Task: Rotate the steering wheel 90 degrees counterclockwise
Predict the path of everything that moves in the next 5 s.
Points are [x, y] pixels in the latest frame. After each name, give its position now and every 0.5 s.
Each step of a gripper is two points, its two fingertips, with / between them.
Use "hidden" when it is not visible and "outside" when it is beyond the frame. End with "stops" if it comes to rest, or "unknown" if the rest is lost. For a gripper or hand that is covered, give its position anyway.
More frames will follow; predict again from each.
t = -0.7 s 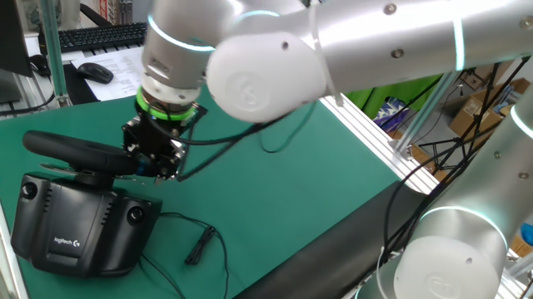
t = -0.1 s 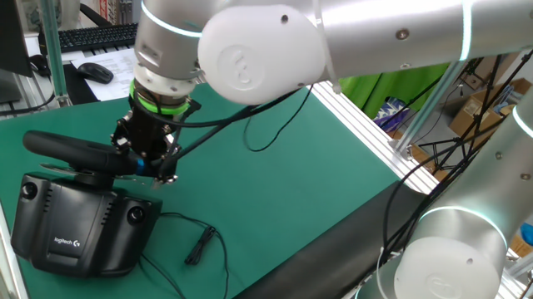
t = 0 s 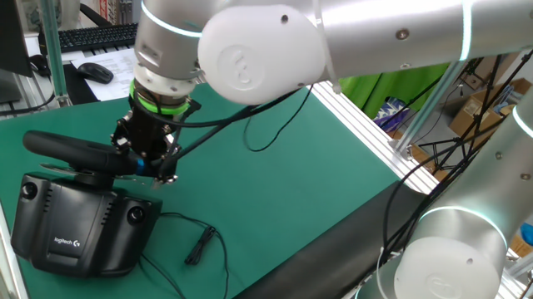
gripper: [123, 163]/[154, 187] [126, 162]/[152, 186] [133, 170]/[148, 183] [134, 171]/[150, 182] [133, 170]/[149, 181] [124, 163]/[155, 186] [126, 167]/[150, 186] [136, 170]/[151, 180] stops

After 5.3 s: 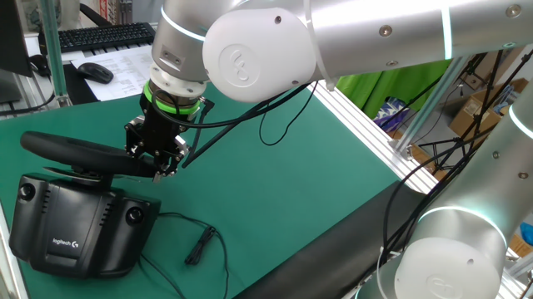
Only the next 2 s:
gripper: [138, 171]/[152, 179] [138, 170]/[152, 179] [139, 158]/[165, 171] [132, 151]/[179, 167] [145, 152]/[184, 161]

